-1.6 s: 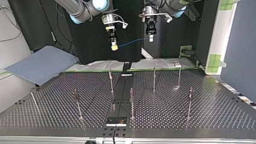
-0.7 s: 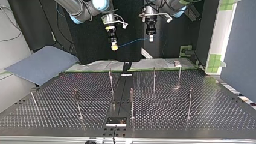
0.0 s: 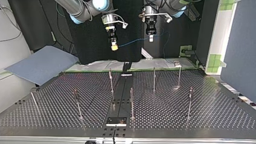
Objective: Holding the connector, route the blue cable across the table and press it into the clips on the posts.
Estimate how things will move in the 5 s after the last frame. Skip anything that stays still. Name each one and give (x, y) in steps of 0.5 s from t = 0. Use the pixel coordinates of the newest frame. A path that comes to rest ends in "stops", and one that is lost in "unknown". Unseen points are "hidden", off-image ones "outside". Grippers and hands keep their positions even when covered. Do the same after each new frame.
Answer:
robot's left gripper: (151, 41) (151, 41) (151, 41) (151, 41) (151, 41) (151, 41) (152, 41) (152, 41) (152, 41) (152, 41) (159, 38)

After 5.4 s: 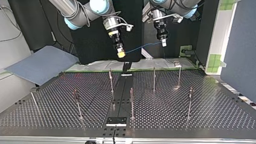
blue cable with connector: (159, 43) (164, 47) (171, 53) (175, 58) (180, 65) (185, 74) (188, 81) (189, 86) (190, 90) (189, 92) (188, 91)
robot's left gripper: (164, 46) (172, 51) (181, 58) (187, 63) (193, 67) (201, 82) (202, 88) (206, 94) (208, 100) (208, 102) (206, 98)
robot's right gripper: (122, 54) (129, 56) (136, 60) (141, 65) (143, 74) (150, 83) (154, 88) (155, 90) (153, 93) (152, 94) (148, 96)

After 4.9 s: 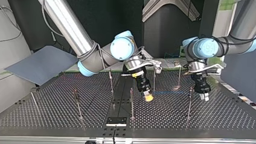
blue cable with connector: (188, 91) (187, 89) (186, 89) (185, 88) (185, 88) (184, 89) (184, 90) (184, 90) (185, 86) (183, 82) (182, 79)
robot's left gripper: (206, 100) (206, 95) (197, 81) (194, 81) (188, 83) (183, 90) (178, 96) (177, 97) (175, 89) (170, 78) (169, 70)
robot's right gripper: (149, 95) (147, 95) (147, 95) (146, 95) (146, 95) (145, 95) (145, 95) (146, 95) (146, 92) (143, 84) (140, 71)

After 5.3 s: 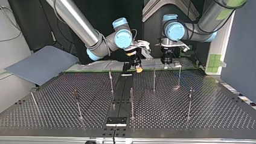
blue cable with connector: (181, 78) (181, 78) (180, 79) (178, 81) (177, 81) (177, 81) (176, 80) stops
robot's left gripper: (166, 68) (164, 67) (164, 72) (166, 78) (168, 81) (167, 78) (165, 72) (159, 65) (151, 65) (146, 71) (144, 76)
robot's right gripper: (139, 68) (137, 68) (134, 72) (131, 75) (127, 78) (127, 77) (127, 77) (127, 76) stops

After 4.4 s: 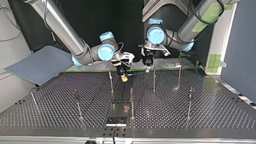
blue cable with connector: (175, 80) (175, 80) (175, 80) (174, 80) (173, 79) (172, 77) (171, 76) (170, 77) (169, 77) (168, 78) (166, 79)
robot's left gripper: (146, 69) (144, 75) (144, 77) (146, 77) (146, 77) (146, 78) (149, 83) (149, 90) (146, 93) (144, 99) (145, 104)
robot's right gripper: (125, 77) (125, 77) (124, 77) (124, 77) (122, 79) (119, 81) (112, 85) (109, 86) (110, 87) (105, 94) (100, 95)

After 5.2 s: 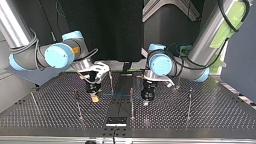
robot's left gripper: (146, 105) (147, 101) (141, 89) (138, 83) (126, 81) (117, 87) (117, 92) (120, 98) (121, 97) stops
robot's right gripper: (98, 96) (98, 96) (95, 97) stops

